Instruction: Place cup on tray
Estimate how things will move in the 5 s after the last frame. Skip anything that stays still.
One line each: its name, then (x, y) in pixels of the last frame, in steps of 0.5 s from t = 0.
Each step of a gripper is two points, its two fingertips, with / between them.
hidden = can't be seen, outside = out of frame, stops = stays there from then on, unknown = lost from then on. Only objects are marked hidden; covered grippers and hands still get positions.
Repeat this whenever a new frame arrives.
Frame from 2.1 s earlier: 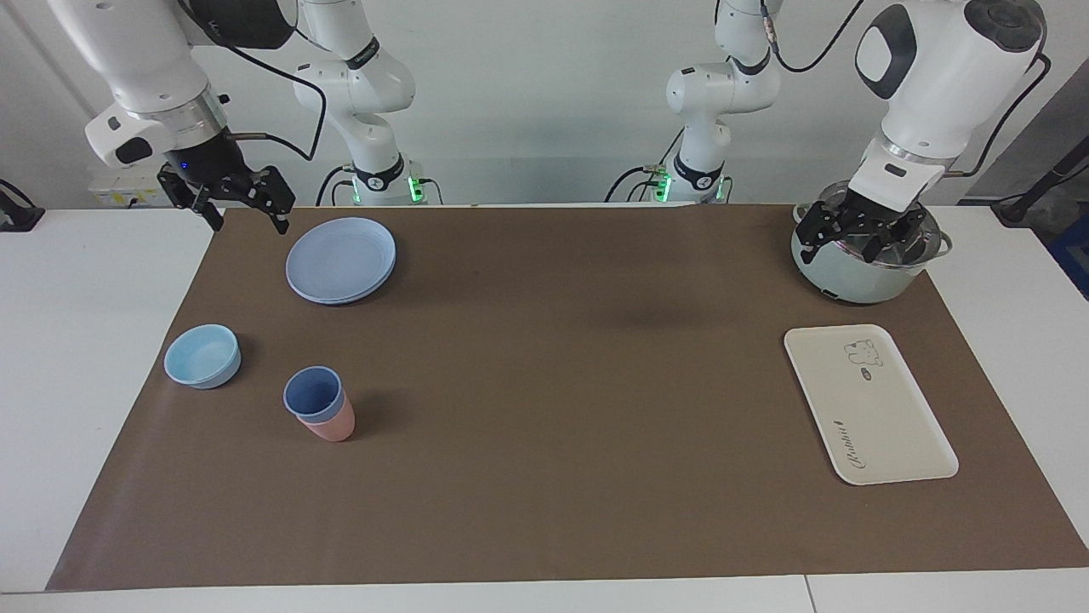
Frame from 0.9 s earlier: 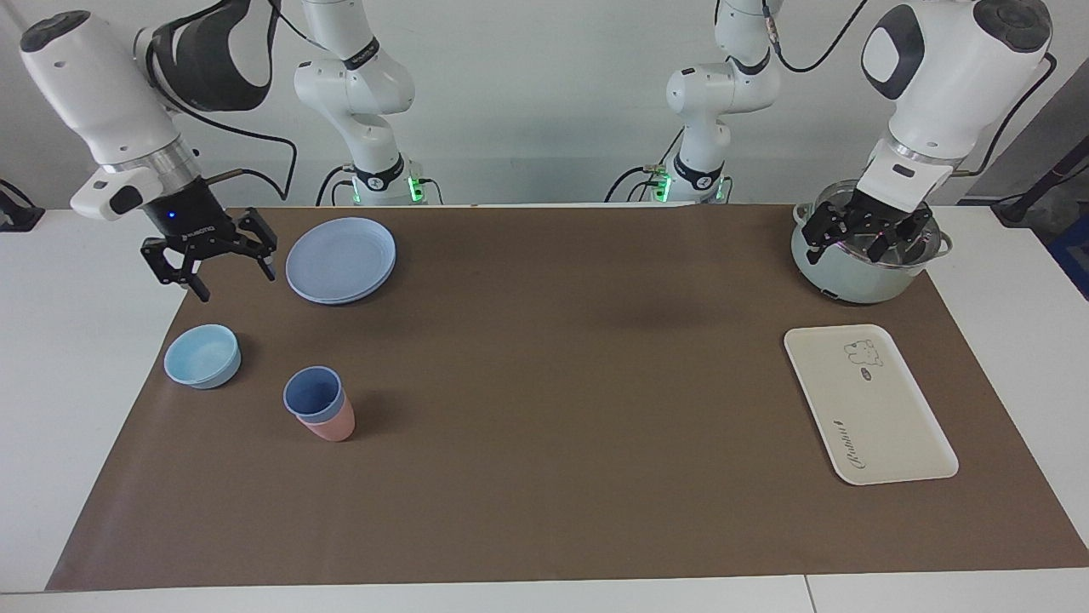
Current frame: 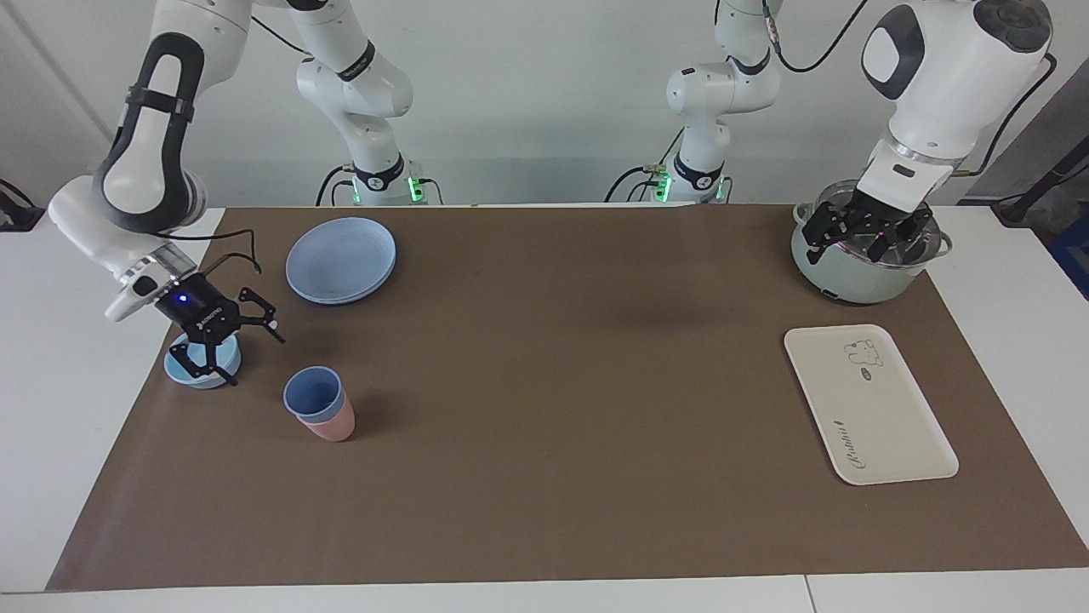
blue cup: (320, 402) (320, 402) (321, 403) (325, 405) (328, 405) (326, 407) (334, 378) (390, 338) (471, 305) (485, 298) (485, 298)
pink cup: (325, 410) (325, 410) (327, 411) (331, 412) (333, 414) (331, 415) (337, 386) (385, 346) (455, 311) (466, 303) (466, 303)
robot's left gripper: (815, 259)/(871, 257) (815, 259)/(871, 257) (815, 259)/(871, 257) (809, 259)/(866, 257) (806, 258)/(862, 256) (802, 261)/(858, 259) (775, 273)/(831, 274) (692, 293)/(733, 298) (577, 315)/(606, 319) (523, 296)/(552, 303) (504, 297)/(518, 301)
robot's right gripper: (245, 389)/(288, 350) (275, 416)/(313, 375) (296, 429)/(335, 388) (305, 430)/(344, 389) (322, 433)/(357, 395) (322, 436)/(358, 400) (316, 402)/(353, 362) (390, 364)/(425, 326) (460, 329)/(490, 295) stops

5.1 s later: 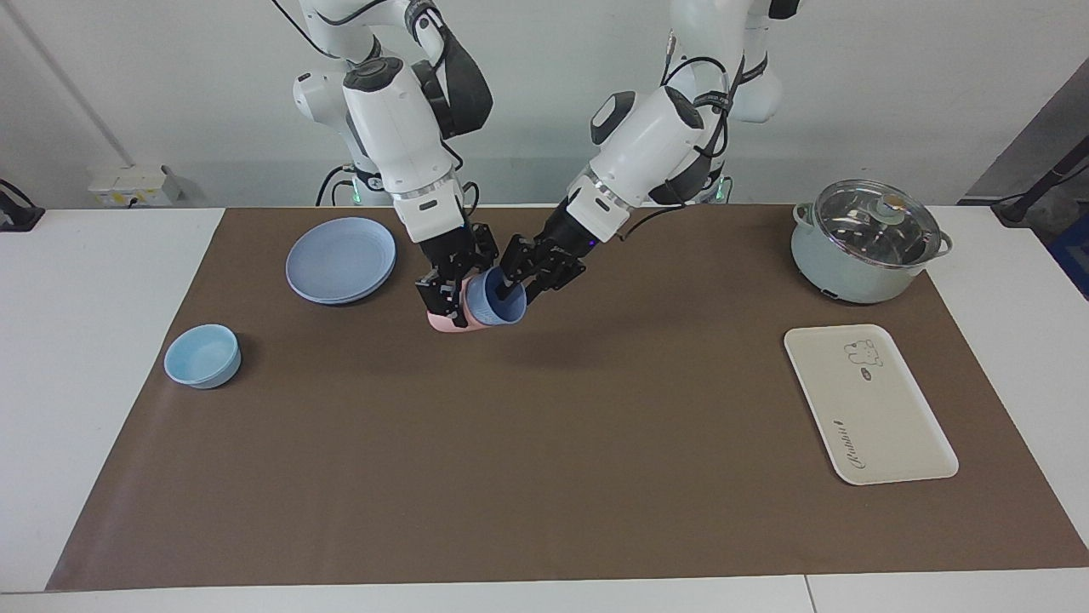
blue cup: (485, 298) (485, 296) (568, 317) (734, 344) (881, 355) (898, 365) (905, 378) (901, 386) (895, 395) stops
pink cup: (466, 303) (466, 305) (463, 305) (410, 338) (350, 380) (336, 394) (325, 408) stops
robot's left gripper: (507, 299)/(515, 301) (509, 299)/(513, 300) (594, 316)/(597, 316) (763, 357)/(766, 357) (913, 354)/(917, 354) (935, 363)/(939, 363) (927, 376)/(930, 376) (926, 380)/(929, 380) (916, 383)/(938, 382) (912, 383)/(958, 381) (896, 357)/(940, 364)
robot's right gripper: (463, 326)/(490, 293) (463, 326)/(490, 293) (458, 327)/(486, 294) (391, 355)/(434, 322) (332, 405)/(375, 370) (301, 425)/(338, 388) (318, 429)/(353, 391) (316, 428)/(355, 387) (309, 419)/(349, 375) (264, 362)/(309, 315) (240, 340)/(296, 305)

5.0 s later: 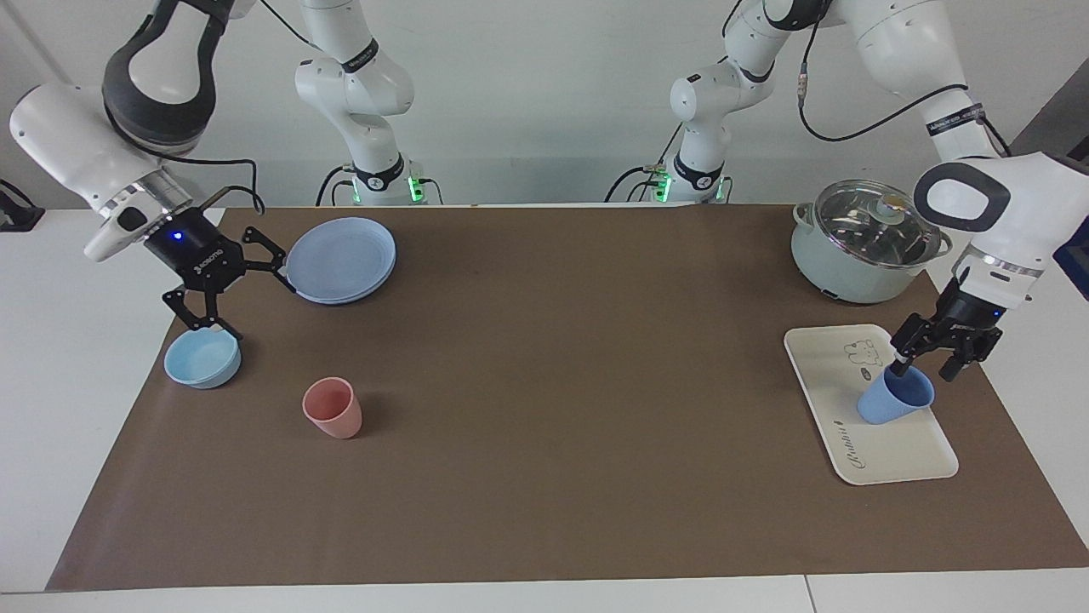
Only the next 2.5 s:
robot's left gripper: (898, 360)/(942, 367) (837, 297)/(884, 306) (807, 275)/(869, 278) (810, 272)/(870, 273) (797, 245)/(855, 246) (804, 238)/(863, 238)
robot's right gripper: (239, 340)/(294, 303) (248, 322)/(309, 312) (266, 255)/(324, 260) (228, 203)/(289, 210) (215, 199)/(278, 203) (216, 200)/(279, 203)

